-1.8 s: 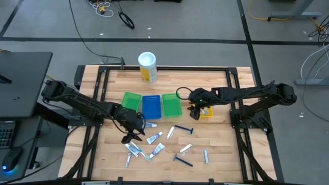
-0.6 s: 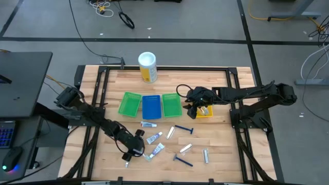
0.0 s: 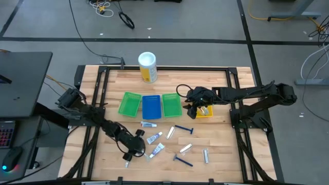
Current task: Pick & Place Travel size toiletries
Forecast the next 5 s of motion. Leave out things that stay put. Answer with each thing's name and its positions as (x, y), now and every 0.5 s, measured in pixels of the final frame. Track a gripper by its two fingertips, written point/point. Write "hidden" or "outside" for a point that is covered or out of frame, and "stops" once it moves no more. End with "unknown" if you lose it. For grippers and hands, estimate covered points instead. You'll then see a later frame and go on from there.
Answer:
wrapped teal toothbrush: (140, 151) (142, 149) (148, 138) (153, 125) (155, 112) (155, 106) (158, 104) (162, 103) (165, 103) (167, 102) (167, 101)
white and blue toothpaste tube: (157, 150) (162, 145) stops
robot's left gripper: (143, 150)/(141, 154) (143, 150)/(142, 152) (150, 145)/(150, 147) (158, 123)/(157, 125) (161, 112)/(161, 114) (161, 104)/(160, 105) (165, 103)/(165, 104) (167, 102)/(167, 104) (171, 102)/(171, 103) (172, 101)/(172, 102) (172, 99)/(172, 101)
robot's right gripper: (183, 107)/(185, 102) (183, 107)/(185, 102) (181, 106)/(183, 100) (175, 108)/(176, 101) (177, 112)/(177, 105) (164, 110)/(164, 102) (160, 109)/(160, 101) (161, 106)/(161, 98) (160, 104)/(160, 98) (160, 104)/(160, 102) (162, 103)/(162, 102)

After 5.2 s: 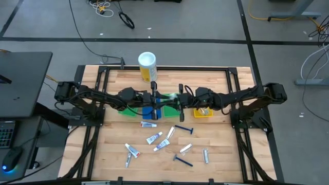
wrapped teal toothbrush: (167, 101) (174, 100) (194, 96) (200, 99) (200, 100) (200, 100) (201, 101) (203, 103) stops
robot's right gripper: (164, 103)/(164, 102) (172, 101)/(172, 100) (195, 101)/(195, 100) (202, 104)/(203, 104) (204, 110)/(205, 109) (204, 110)/(207, 109) (207, 107)/(209, 105) (186, 102)/(188, 100) (185, 100)/(186, 100) (189, 98)/(189, 98) (190, 100)/(191, 99)

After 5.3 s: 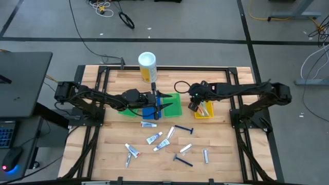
robot's left gripper: (172, 97)/(173, 103) (172, 97)/(173, 103) (172, 97)/(173, 103) (172, 97)/(173, 103) (172, 97)/(173, 103) (172, 97)/(173, 103) (172, 97)/(173, 103) (171, 96)/(172, 103) (170, 96)/(171, 102) (170, 96)/(170, 103) (159, 99)/(159, 105)
robot's right gripper: (191, 99)/(193, 95) (189, 100)/(192, 94) (189, 98)/(193, 93) (191, 98)/(193, 94) (191, 97)/(192, 96) (195, 95)/(195, 95) (201, 96)/(201, 96) (191, 98)/(191, 98) (196, 95)/(196, 95) (196, 96)/(196, 96) (189, 112)/(189, 112)

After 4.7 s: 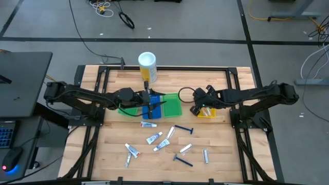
dark blue razor: (185, 128) (185, 128) (185, 128) (185, 128) (185, 127) (184, 127) (178, 116) (172, 105) (172, 105) (172, 107) (173, 108)
robot's left gripper: (165, 94)/(166, 101) (158, 100)/(159, 106) (154, 99)/(155, 105) (152, 98)/(153, 105) (152, 99)/(152, 105) (151, 99)/(152, 105) (147, 96)/(148, 102) stops
robot's right gripper: (194, 99)/(194, 99) (188, 119)/(188, 118) (185, 130)/(186, 126) (185, 131)/(186, 125) (185, 129)/(186, 125) (185, 129)/(185, 128) (175, 121)/(175, 120) (170, 104)/(171, 103) (172, 105)/(173, 104) (172, 108)/(173, 107) (170, 108)/(172, 105)

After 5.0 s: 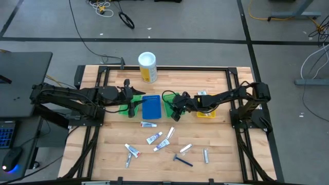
robot's right gripper: (170, 108)/(172, 105) (171, 128)/(172, 121) (177, 148)/(177, 141) (179, 150)/(179, 143) (181, 162)/(180, 155) (180, 168)/(180, 160) (181, 170)/(182, 163) (182, 168)/(183, 161) (181, 164)/(182, 158) (181, 163)/(183, 157) (182, 160)/(183, 158)

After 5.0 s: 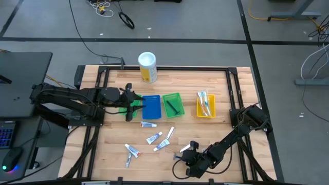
dark blue razor: (182, 160) (181, 159) (177, 157) (172, 149) (168, 139) (167, 135) (165, 131) stops
robot's left gripper: (145, 100)/(146, 106) (145, 100)/(146, 106) (145, 100)/(146, 106) (145, 100)/(146, 106) (145, 100)/(146, 106) (146, 100)/(146, 107) (145, 101)/(145, 107) (142, 102)/(143, 108) (139, 107)/(140, 113) (140, 110)/(140, 116) (140, 111)/(141, 116)
robot's right gripper: (182, 160)/(183, 158) (181, 160)/(181, 158) (176, 157)/(176, 156) (170, 149)/(170, 147) (165, 139)/(166, 138) (165, 134)/(166, 132) (163, 129)/(164, 128) (163, 129)/(164, 128) (163, 129)/(164, 128) (163, 129)/(164, 128) (163, 124)/(164, 122)

